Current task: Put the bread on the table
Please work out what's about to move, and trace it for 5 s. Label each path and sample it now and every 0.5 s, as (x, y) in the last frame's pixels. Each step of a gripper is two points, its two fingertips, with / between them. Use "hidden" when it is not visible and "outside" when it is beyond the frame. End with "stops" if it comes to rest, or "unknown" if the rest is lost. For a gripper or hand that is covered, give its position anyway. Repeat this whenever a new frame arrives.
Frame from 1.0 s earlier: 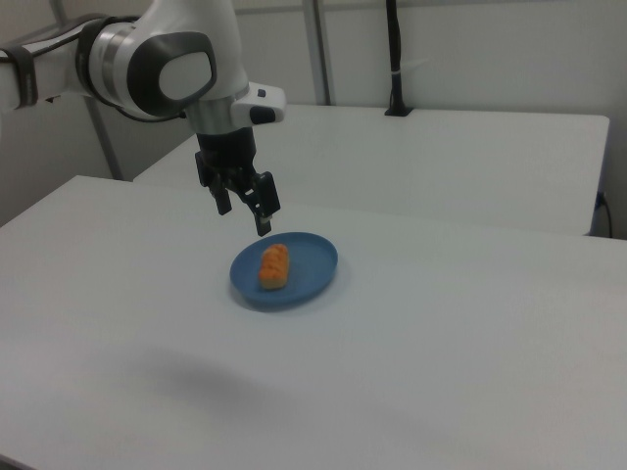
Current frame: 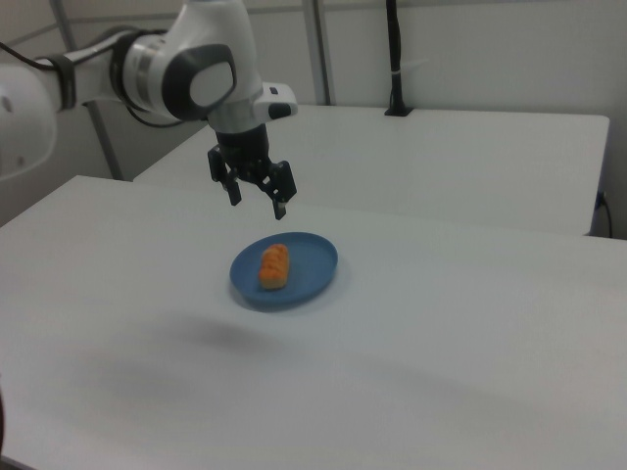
golden bread roll: (274, 266) (274, 266) (274, 264) (274, 261) (274, 258) (269, 214) (255, 223) (239, 250) (222, 277) (217, 295) (216, 311)
gripper: (281, 216)/(240, 204) (292, 243)/(255, 234) (292, 260)/(255, 253) (288, 270)/(262, 267) (279, 264)/(274, 263) (277, 216)/(272, 215) (264, 183)/(259, 182) (240, 227)/(233, 224) (225, 282)/(217, 279) (222, 302)/(214, 299) (221, 317)/(214, 314)

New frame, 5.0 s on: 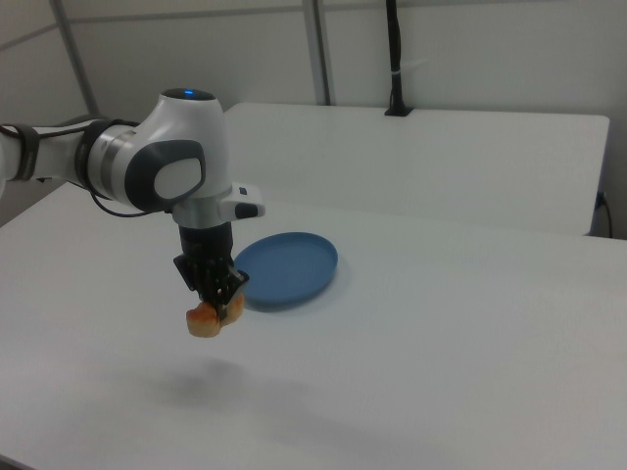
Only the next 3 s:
golden bread roll: (216, 312) (214, 332) (212, 350) (210, 364) (210, 372) (211, 379) (211, 381)
gripper: (221, 317)/(214, 314) (222, 333)/(214, 330) (218, 356)/(211, 353) (217, 369)/(207, 365) (225, 381)/(196, 371) (228, 381)/(194, 368) (235, 350)/(200, 336)

